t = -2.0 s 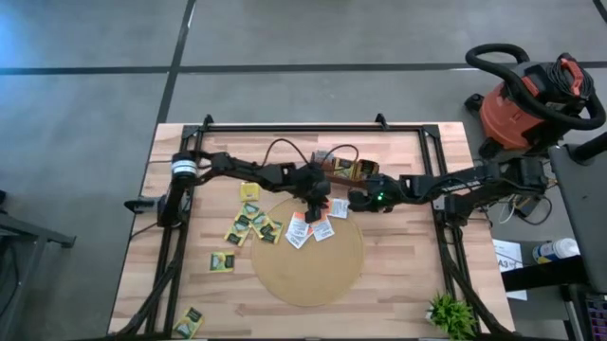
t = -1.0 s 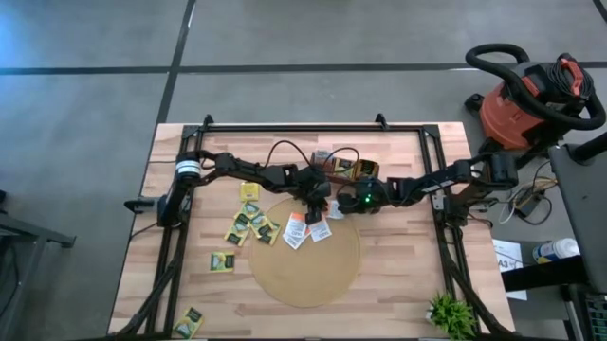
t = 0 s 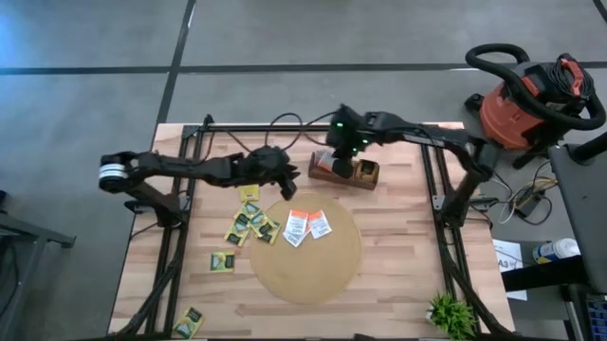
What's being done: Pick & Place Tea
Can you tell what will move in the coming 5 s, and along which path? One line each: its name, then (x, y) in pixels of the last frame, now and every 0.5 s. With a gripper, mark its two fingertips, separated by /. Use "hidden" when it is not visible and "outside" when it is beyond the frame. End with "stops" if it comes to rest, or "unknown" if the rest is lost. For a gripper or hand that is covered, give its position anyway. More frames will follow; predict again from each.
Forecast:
yellow tea packet: (249, 191) (249, 191) (249, 191) (249, 191) (249, 191) (251, 191) (256, 191) (260, 193) (265, 193) (270, 192) (271, 190)
robot's left gripper: (297, 169)/(300, 173) (284, 176)/(287, 179) (283, 176)/(287, 179) (269, 177)/(273, 180) (249, 185)/(253, 187) (232, 186)/(238, 187) (246, 186)/(251, 187) (254, 187)/(259, 189) (268, 193)/(272, 194) (266, 194)/(270, 196) (259, 196)/(263, 198)
robot's right gripper: (332, 158)/(332, 158) (324, 151)/(324, 151) (324, 159)/(324, 159) (322, 158)/(322, 154) (314, 151)/(315, 144) (300, 169)/(301, 162) (288, 172)/(289, 165) (292, 179)/(294, 172) (294, 188)/(295, 181) (294, 190)/(295, 183) (285, 193)/(287, 187)

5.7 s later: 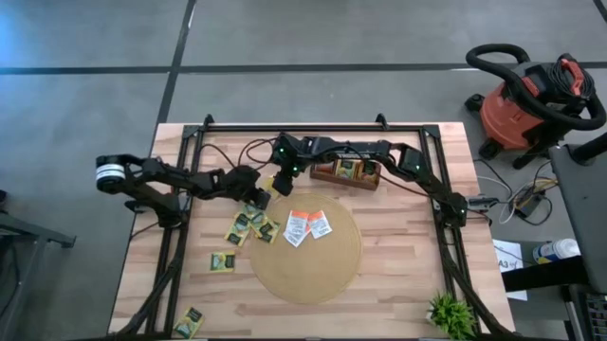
yellow tea packet: (271, 188) (272, 189) (273, 189) (274, 188) (276, 176) (290, 152) (291, 138) (295, 159) (300, 165) (304, 172) (306, 181)
robot's left gripper: (266, 196)/(270, 198) (271, 198)/(274, 200) (268, 198)/(271, 201) (268, 195)/(271, 197) (268, 192)/(271, 195) (257, 160)/(261, 161) (260, 140)/(260, 139) (273, 141)/(270, 140) (294, 151)/(291, 151) (302, 162)/(296, 161) (297, 165)/(290, 163)
robot's right gripper: (275, 183)/(278, 177) (276, 184)/(279, 178) (279, 186)/(281, 179) (279, 187)/(280, 182) (277, 177)/(277, 177) (292, 149)/(292, 149) (297, 135)/(297, 135) (303, 156)/(303, 156) (315, 170)/(315, 170) (315, 171)/(315, 171) (323, 186)/(323, 186)

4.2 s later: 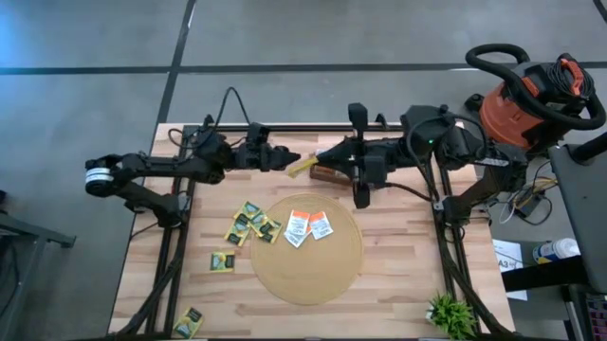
yellow tea packet: (303, 167) (305, 176) (307, 185) (307, 191) (303, 193) (301, 193) (301, 190) (304, 184) (314, 179) (329, 178) (340, 168)
robot's left gripper: (299, 155)/(295, 155) (295, 165)/(289, 163) (306, 170)/(300, 167) (302, 178)/(294, 176) (302, 182)/(295, 180) (304, 185)/(296, 182) (306, 188)/(299, 187) (306, 185)/(305, 185) (308, 173)/(307, 173) (337, 176)/(337, 176) (342, 169)/(342, 169)
robot's right gripper: (314, 163)/(314, 163) (318, 174)/(318, 173) (322, 187)/(322, 187) (317, 186)/(317, 186) (312, 191)/(312, 191) (309, 184)/(309, 184) (309, 182)/(309, 182) (308, 175)/(308, 175) (321, 172)/(319, 164) (350, 140)/(352, 130) (349, 161)/(350, 152)

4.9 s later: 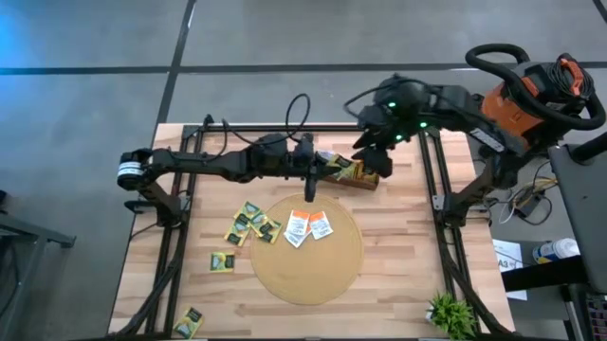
robot's left gripper: (341, 167)/(341, 167) (343, 168)/(343, 168) (344, 170)/(344, 170) (344, 169)/(344, 170) (344, 169)/(344, 170) (338, 170)/(340, 178) (312, 187)/(315, 195) (288, 189)/(290, 195) (273, 179)/(275, 185) stops
robot's right gripper: (353, 159)/(354, 150) (349, 162)/(350, 153) (349, 164)/(351, 156) (347, 166)/(348, 160) (347, 166)/(347, 166) (348, 159)/(348, 159) (348, 157)/(348, 157) (346, 156)/(346, 156) (351, 166)/(351, 166) (346, 165)/(346, 165) (347, 169)/(347, 169)

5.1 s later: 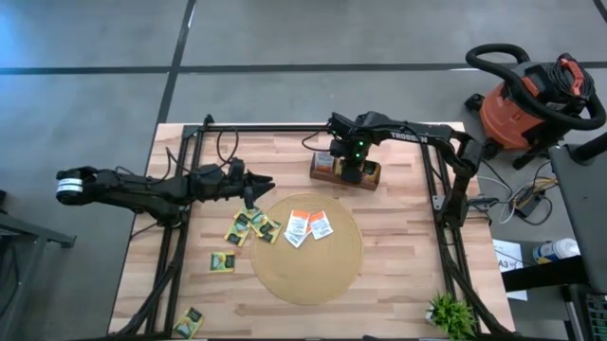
robot's left gripper: (273, 179)/(275, 185) (272, 179)/(275, 185) (271, 178)/(274, 183) (270, 176)/(274, 181) (270, 176)/(274, 181) (270, 176)/(274, 181) (272, 180)/(275, 185) (271, 190)/(274, 191) (274, 198)/(276, 197) (289, 192)/(292, 196) (305, 195)/(306, 201)
robot's right gripper: (347, 170)/(347, 170) (349, 171)/(349, 171) (348, 166)/(348, 166) (350, 165)/(350, 165) (349, 167)/(350, 164) (349, 167)/(350, 161) (344, 168)/(345, 163) (343, 197)/(343, 192) (353, 211)/(354, 207) (336, 212)/(338, 211) (329, 230)/(332, 230)

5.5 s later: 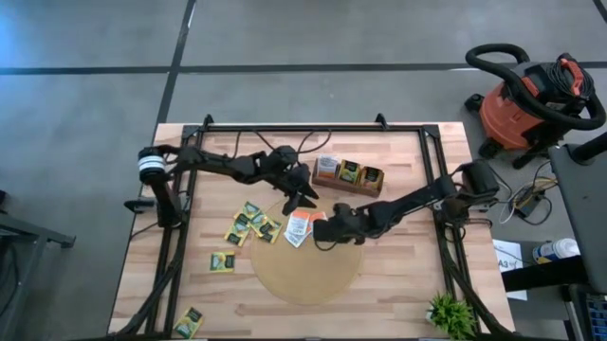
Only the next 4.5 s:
white and orange tea packet: (321, 225) (321, 225) (321, 225) (317, 227) (312, 229) (312, 228) (309, 230) (307, 232) stops
white and orange tea packet: (298, 223) (298, 223) (298, 223) (292, 224) (285, 225) (285, 224) (284, 226) (282, 229) stops
white and orange tea packet: (299, 233) (299, 233) (299, 233) (296, 236) (292, 239) (293, 238) (291, 241) stops
yellow tea packet: (269, 231) (269, 231) (269, 231) (266, 236) (263, 242) (263, 242) (261, 243) (260, 246) stops
yellow tea packet: (263, 224) (263, 224) (263, 224) (258, 227) (252, 230) (253, 229) (252, 230) (250, 231) stops
robot's left gripper: (318, 200)/(316, 207) (316, 205)/(313, 213) (316, 207)/(314, 215) (314, 214)/(313, 221) (308, 217)/(307, 224) (307, 217)/(306, 224) (302, 213)/(301, 220) (300, 219)/(298, 227) stops
robot's right gripper: (320, 237)/(324, 237) (323, 237)/(331, 239) (322, 233)/(330, 235) (313, 237)/(322, 238) (314, 227)/(322, 230) (315, 221)/(323, 223) (311, 230)/(319, 233) (308, 238)/(316, 239) (307, 233)/(316, 235) (306, 230)/(312, 232)

